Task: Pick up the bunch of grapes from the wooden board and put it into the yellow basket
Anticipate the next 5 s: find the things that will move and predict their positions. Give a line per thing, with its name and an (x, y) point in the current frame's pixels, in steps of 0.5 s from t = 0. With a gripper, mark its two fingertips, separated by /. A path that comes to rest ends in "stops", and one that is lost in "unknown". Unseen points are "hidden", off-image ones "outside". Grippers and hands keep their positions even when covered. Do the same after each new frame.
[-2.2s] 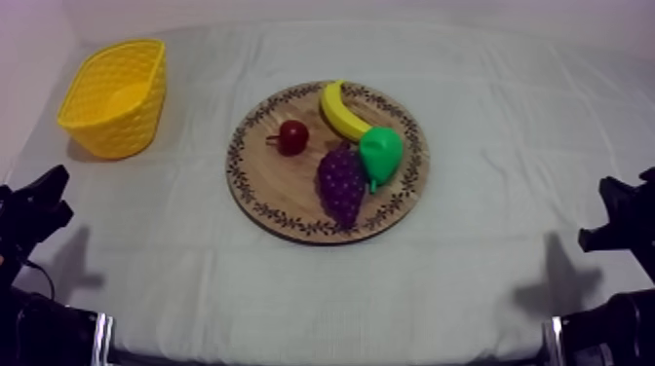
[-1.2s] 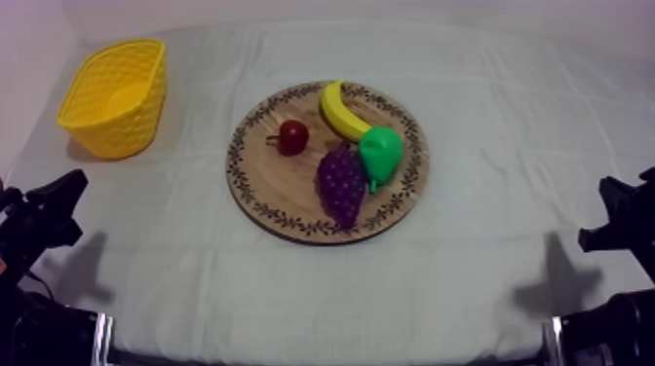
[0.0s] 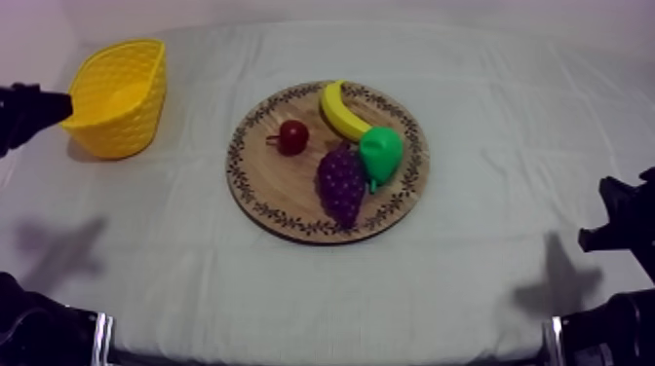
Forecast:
robot's left gripper: (66, 116)/(66, 116) (109, 85)/(109, 85) (204, 127)/(204, 127) (294, 156)/(294, 156) (336, 165)/(338, 166) (317, 151)/(349, 162) (303, 142)/(371, 165) (298, 149)/(368, 173) (309, 161)/(375, 183) (308, 171)/(372, 190) (311, 177)/(371, 192)

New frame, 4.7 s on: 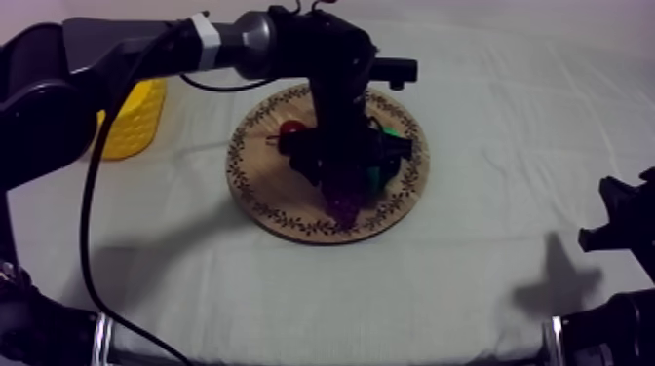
purple bunch of grapes: (342, 185) (344, 187) (345, 181) (346, 146) (310, 110) (230, 74) (141, 42) (86, 36) (83, 39) (97, 53) (113, 75)
robot's left gripper: (310, 172)/(373, 189) (314, 181)/(368, 194) (314, 181)/(361, 195) (310, 144)/(362, 158) (278, 103)/(334, 111) (206, 71)/(257, 72) (120, 57)/(164, 51) (62, 53)/(101, 41) (63, 56)/(101, 45) (80, 71)/(118, 62) (94, 87)/(130, 79)

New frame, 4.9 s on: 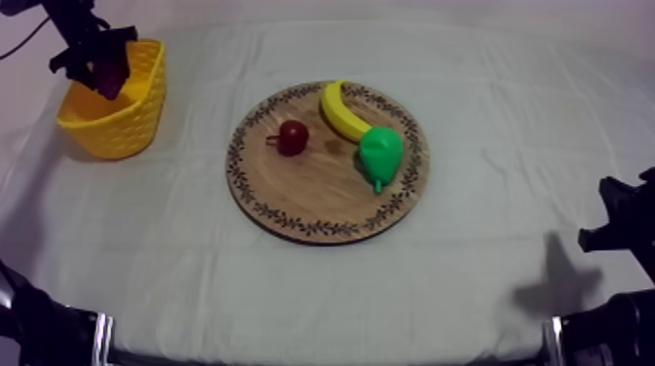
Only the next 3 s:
purple bunch of grapes: (110, 69) (125, 99) (115, 111) stops
robot's left gripper: (93, 86)/(129, 78) (91, 87)/(136, 78) (81, 86)/(135, 73) (63, 78)/(105, 66) (44, 78)/(62, 72) (42, 89)/(43, 89) (44, 128)/(44, 128)

